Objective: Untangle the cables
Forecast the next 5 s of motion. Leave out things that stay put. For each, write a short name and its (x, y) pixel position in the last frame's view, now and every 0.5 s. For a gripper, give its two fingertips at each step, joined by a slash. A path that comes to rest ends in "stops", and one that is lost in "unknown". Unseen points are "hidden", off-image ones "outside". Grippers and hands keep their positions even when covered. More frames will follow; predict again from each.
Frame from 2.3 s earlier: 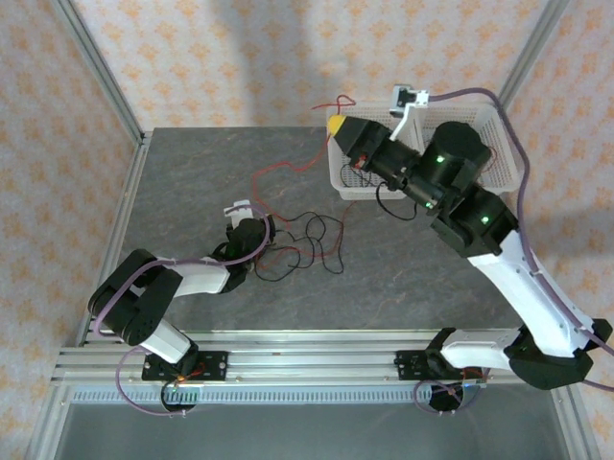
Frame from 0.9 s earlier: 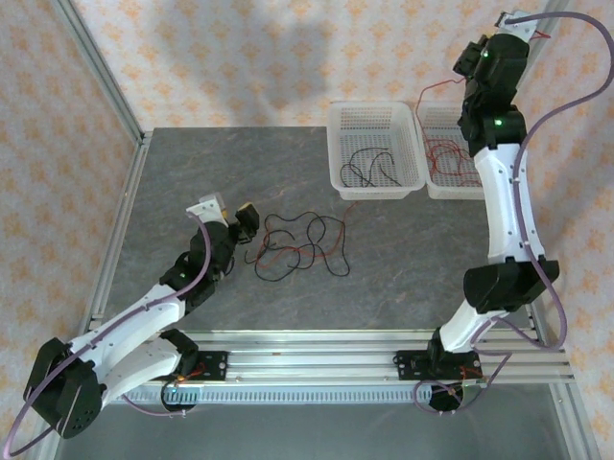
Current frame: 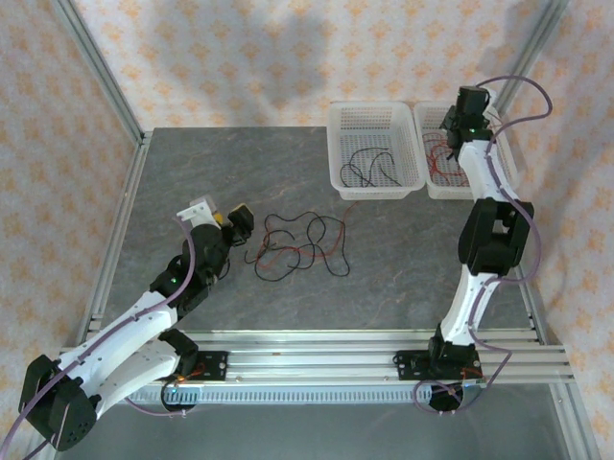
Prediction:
black cable: (291, 233) (291, 233) (291, 233) (291, 233) (291, 233) (291, 233) (291, 232) (291, 231) (292, 230) (292, 226) (288, 214)
robot's left gripper: (220, 215)/(242, 206) (222, 214)/(243, 205) (233, 214)/(255, 204) (236, 224)/(259, 213) (233, 239)/(257, 229) (230, 258)/(254, 249) (240, 257)/(253, 252) (249, 239)/(249, 239) (261, 210)/(261, 210) (273, 187)/(273, 187) (277, 165)/(277, 165)
robot's right gripper: (465, 119)/(465, 119) (457, 150)/(457, 150) (449, 173)/(451, 174) (450, 170)/(465, 178) (457, 143)/(486, 159) (444, 158)/(477, 175) (428, 179)/(459, 195) (408, 193)/(437, 207) (338, 214)/(361, 221) (305, 224)/(317, 229) (302, 235)/(311, 240)

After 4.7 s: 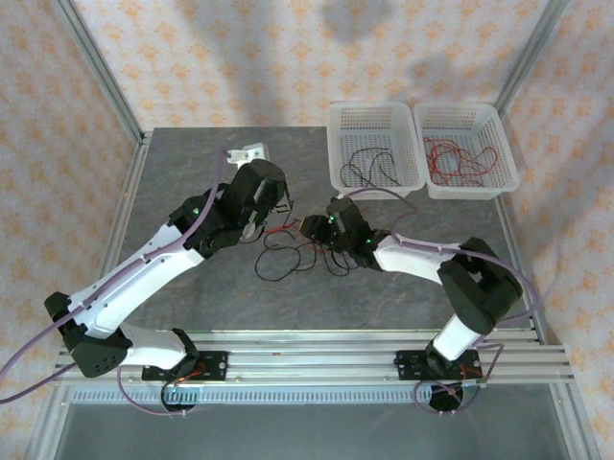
black cable: (292, 225) (286, 205) (278, 167) (302, 153) (333, 146) (365, 139) (367, 145) (369, 150) stops
black cable: (324, 248) (327, 251) (332, 254) (334, 256) stops
robot's left gripper: (276, 183)/(276, 182) (276, 151)/(276, 151) (264, 107)/(264, 107) (279, 82)/(279, 82) (332, 67)/(333, 67) (367, 83)/(367, 83) (369, 139)/(369, 139) (357, 137)/(370, 140) (352, 144)/(378, 149) (315, 138)/(344, 141) (272, 171)/(301, 169)
robot's right gripper: (304, 226)/(314, 231) (306, 245)/(314, 249) (312, 249)/(320, 253) (325, 255)/(334, 259) (348, 243)/(363, 249) (359, 256)/(374, 263) (362, 258)/(377, 265) (366, 253)/(382, 261) (371, 250)/(388, 259) (361, 246)/(378, 253) (321, 247)/(337, 253)

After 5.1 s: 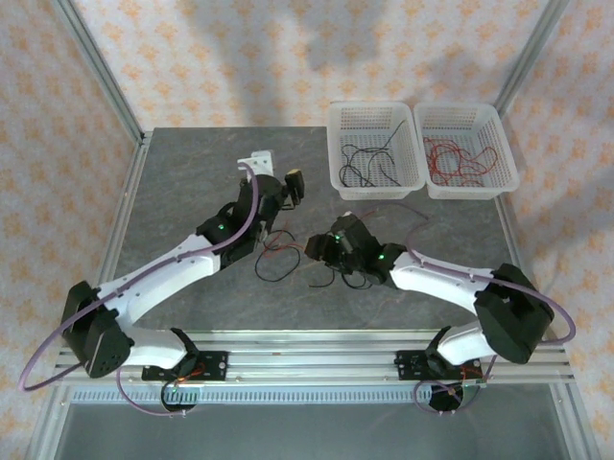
red cable: (315, 243) (317, 242) (320, 241) (325, 238) (334, 218) (345, 206) (384, 148) (422, 90) (453, 58) (453, 129) (452, 144)
black cable: (338, 259) (338, 259) (338, 259) (337, 257) (334, 245) (342, 241) stops
robot's left gripper: (263, 175)/(293, 172) (239, 193)/(268, 187) (226, 214)/(253, 205) (222, 251)/(248, 242) (233, 269)/(256, 260) (252, 263)/(274, 256) (265, 254)/(288, 251) (261, 256)/(284, 252) (257, 259)/(280, 254) (252, 261)/(275, 254) (247, 263)/(271, 255)
robot's right gripper: (309, 248)/(325, 255) (285, 242)/(298, 255) (275, 240)/(283, 248) (281, 239)/(281, 239) (285, 209)/(285, 209) (296, 182)/(296, 182) (304, 154)/(304, 154) (370, 74)/(370, 74) (446, 17)/(446, 17) (449, 70)/(449, 70) (451, 118)/(451, 118)

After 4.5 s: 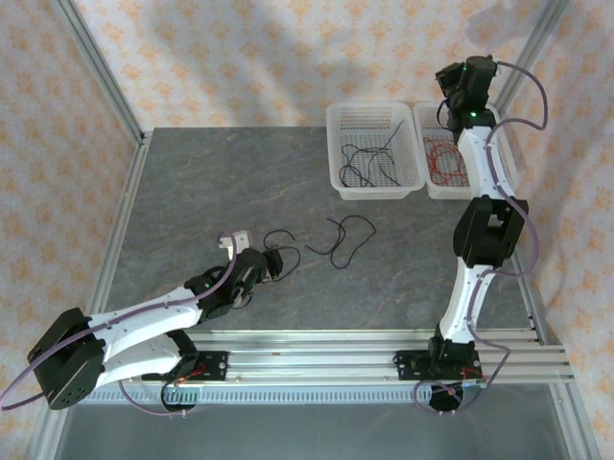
red cable: (453, 129) (452, 144) (451, 159) stops
black cable: (277, 255) (277, 255) (277, 255) (277, 255) (277, 255) (276, 254) (264, 235) (267, 223) (275, 206) (284, 189) (285, 178)
robot's left gripper: (252, 261)/(275, 254) (247, 263)/(271, 255) (246, 264)/(271, 256) (246, 272)/(270, 266) (248, 279)/(266, 275) (253, 265)/(253, 265) (245, 229)/(245, 229) (250, 208)/(250, 208) (253, 184)/(253, 184) (266, 164)/(266, 164) (273, 158)/(273, 158)
robot's right gripper: (449, 69)/(449, 69) (451, 116)/(451, 116) (443, 131)/(449, 141) (442, 126)/(453, 142) (452, 133)/(464, 150) (411, 183)/(424, 196) (342, 232)/(357, 239) (300, 239)/(313, 248) (300, 236)/(314, 238) (297, 227)/(312, 220) (290, 209)/(302, 205)

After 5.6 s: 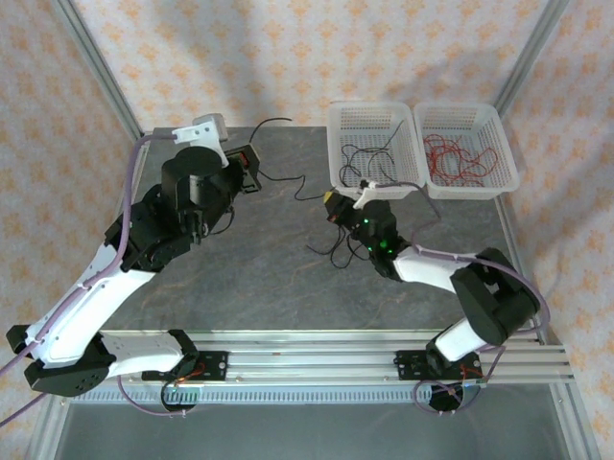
black cable: (281, 169) (307, 139) (333, 109) (359, 108) (367, 131) (368, 146) (368, 154) (368, 163) stops
robot's left gripper: (249, 147)/(249, 147) (263, 120)/(263, 120) (322, 83)/(322, 83) (341, 63)/(341, 63) (364, 99)/(364, 99) (366, 124)/(366, 124) (356, 163)/(370, 167) (354, 125)/(384, 132) (303, 106)/(339, 108) (233, 153)/(267, 146) (221, 181)/(253, 173)
robot's right gripper: (328, 194)/(328, 194) (375, 196)/(375, 196) (403, 189)/(412, 202) (409, 208)/(422, 221) (416, 231)/(428, 245) (406, 242)/(420, 255) (393, 247)/(408, 261) (385, 253)/(402, 266) (339, 244)/(359, 248) (313, 242)/(331, 229) (307, 252)/(319, 238)

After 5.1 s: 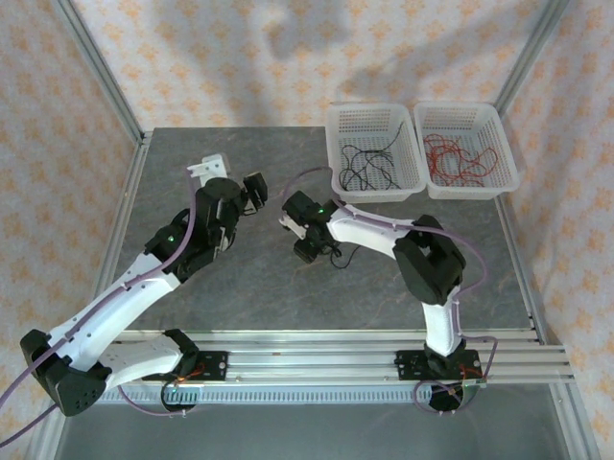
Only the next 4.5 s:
black cable: (342, 241) (342, 241) (330, 246) (315, 252) (303, 256) (326, 235) (341, 196) (362, 149) (369, 129) (357, 149)
robot's left gripper: (222, 185)/(254, 176) (218, 188)/(249, 179) (220, 190)/(251, 182) (227, 209)/(257, 203) (249, 228)/(276, 225) (275, 244)/(301, 246) (299, 243)/(323, 249) (304, 246)/(328, 252) (304, 244)/(328, 250) (298, 242)/(323, 248)
robot's right gripper: (307, 253)/(318, 239) (306, 255)/(311, 248) (305, 252)/(305, 252) (292, 198)/(292, 198) (303, 189)/(303, 189) (328, 165)/(328, 165) (359, 113)/(359, 113) (378, 4)/(378, 4) outside (360, 78)/(360, 78)

